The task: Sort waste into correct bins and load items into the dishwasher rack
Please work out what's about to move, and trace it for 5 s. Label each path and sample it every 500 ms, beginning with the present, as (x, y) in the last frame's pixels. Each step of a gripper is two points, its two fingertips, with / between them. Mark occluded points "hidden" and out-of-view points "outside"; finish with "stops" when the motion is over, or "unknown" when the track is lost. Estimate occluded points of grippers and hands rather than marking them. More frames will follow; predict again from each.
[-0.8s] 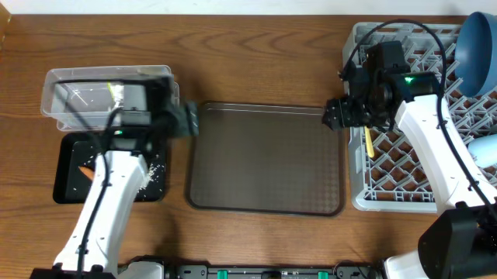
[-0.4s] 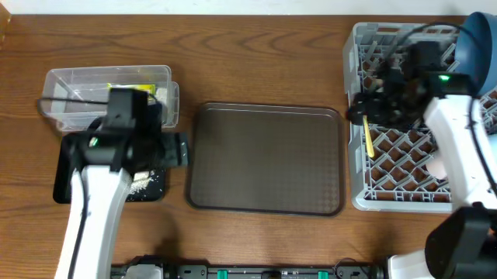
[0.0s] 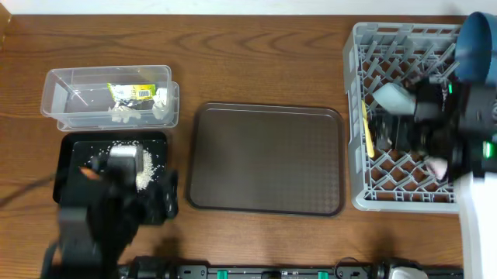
robot's left gripper: (136, 173)/(176, 174) (126, 184)/(172, 188) (126, 184)/(173, 189) (127, 185)/(173, 189) (127, 185)/(173, 189) (127, 185)/(173, 189) (127, 185)/(173, 189) (127, 185)/(173, 189) (127, 187)/(173, 191) (133, 182)/(175, 182) (138, 158)/(177, 157)
robot's right gripper: (370, 126)/(411, 126) (375, 175)/(422, 172) (371, 193)/(416, 191) (370, 180)/(417, 171) (361, 160)/(409, 149) (353, 164)/(396, 154) stops

